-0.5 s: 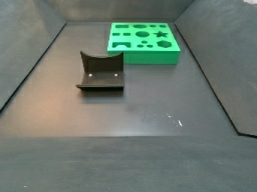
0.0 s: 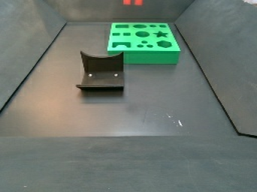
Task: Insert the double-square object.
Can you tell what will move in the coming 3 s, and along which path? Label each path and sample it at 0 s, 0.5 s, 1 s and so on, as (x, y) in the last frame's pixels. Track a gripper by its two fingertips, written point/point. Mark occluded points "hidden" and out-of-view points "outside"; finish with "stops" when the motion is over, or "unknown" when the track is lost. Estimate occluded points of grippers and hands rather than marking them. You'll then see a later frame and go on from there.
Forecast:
red double-square peg: (133, 2) (131, 7) (126, 11) (121, 13) (118, 14) (118, 16) (118, 17)
robot gripper: outside outside outside outside (106, 2)/(129, 1) (106, 10)/(129, 9) (107, 14)/(129, 14)

